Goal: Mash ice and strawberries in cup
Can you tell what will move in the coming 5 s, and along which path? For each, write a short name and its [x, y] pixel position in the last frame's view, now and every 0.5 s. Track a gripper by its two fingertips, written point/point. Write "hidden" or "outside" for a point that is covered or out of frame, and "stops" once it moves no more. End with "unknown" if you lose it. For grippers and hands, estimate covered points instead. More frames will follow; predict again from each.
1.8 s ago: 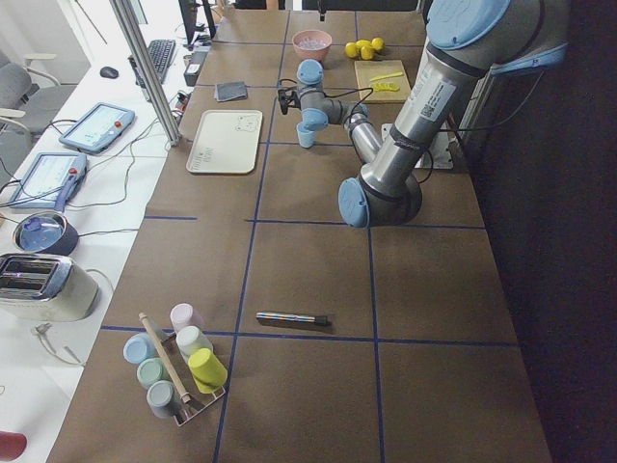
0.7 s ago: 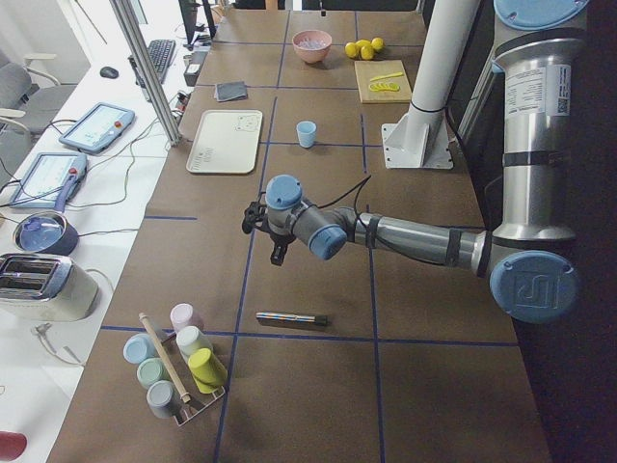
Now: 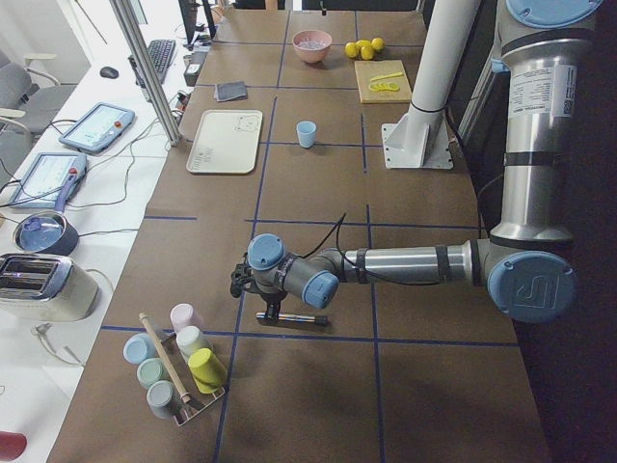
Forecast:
steel muddler with black tip: [292, 318] [292, 318] [292, 318] [292, 318] [294, 273] [295, 225] [297, 176] [298, 116] [298, 84] [298, 86] [299, 92]
robot's left gripper: [276, 324]/[279, 301] [280, 327]/[282, 304] [282, 327]/[286, 305] [286, 326]/[290, 305] [288, 320]/[289, 310] [279, 278]/[281, 270] [289, 184]/[294, 177] [301, 115]/[307, 110] [296, 88]/[302, 85] [293, 85]/[298, 82] [292, 91]/[298, 88]

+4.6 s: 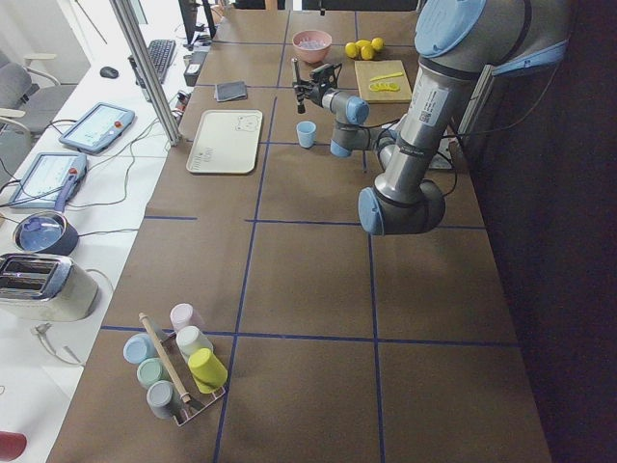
steel muddler with black tip: [298, 86] [299, 93] [301, 100] [302, 103] [302, 101] [303, 98] [303, 88] [296, 113] [287, 142] [286, 186] [290, 237]
robot's left gripper: [292, 86]/[298, 83] [293, 92]/[299, 90] [297, 98]/[302, 96] [296, 106]/[302, 104] [297, 107]/[302, 105] [297, 98]/[303, 96] [298, 87]/[303, 84] [295, 90]/[300, 88] [279, 137]/[284, 136] [280, 215]/[285, 211] [282, 278]/[285, 271]

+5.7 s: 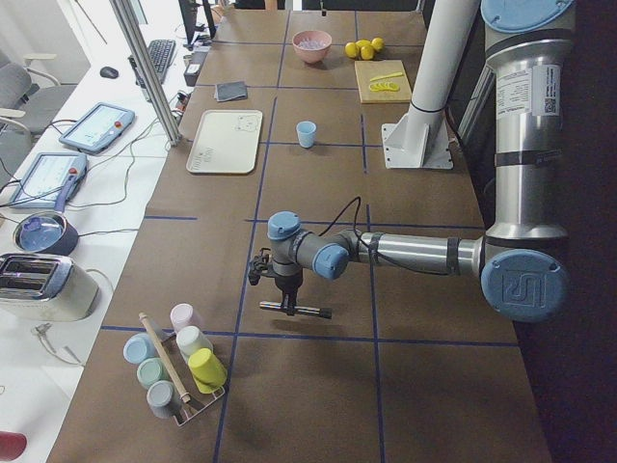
robot's left gripper: [291, 315]/[293, 308] [291, 323]/[293, 316] [290, 327]/[292, 319] [290, 330]/[292, 316] [289, 327]/[293, 301] [279, 316]/[285, 287] [278, 322]/[285, 290] [289, 316]/[295, 282] [302, 328]/[308, 294] [313, 321]/[317, 287] [314, 313]/[317, 279]
robot's right gripper: [324, 20]/[323, 12] [324, 20]/[323, 12] [324, 20]/[323, 12] [324, 20]/[323, 12] [324, 20]/[323, 12] [323, 19]/[323, 11] [326, 11]/[325, 3] stops

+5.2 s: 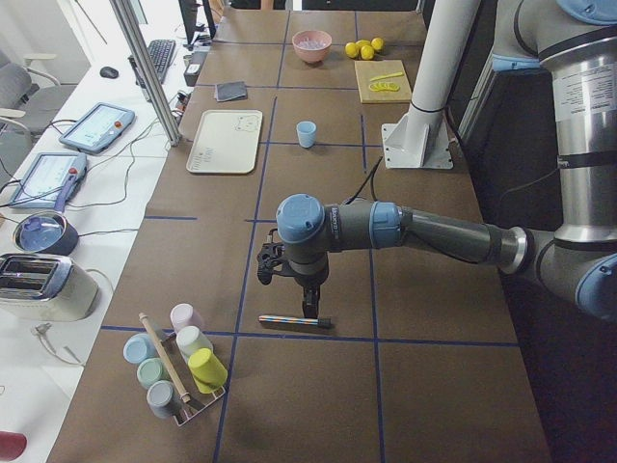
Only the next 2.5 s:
robot's left gripper: [314, 313]/[317, 279] [315, 318]/[318, 284] [316, 332]/[319, 297] [318, 337]/[320, 301] stops

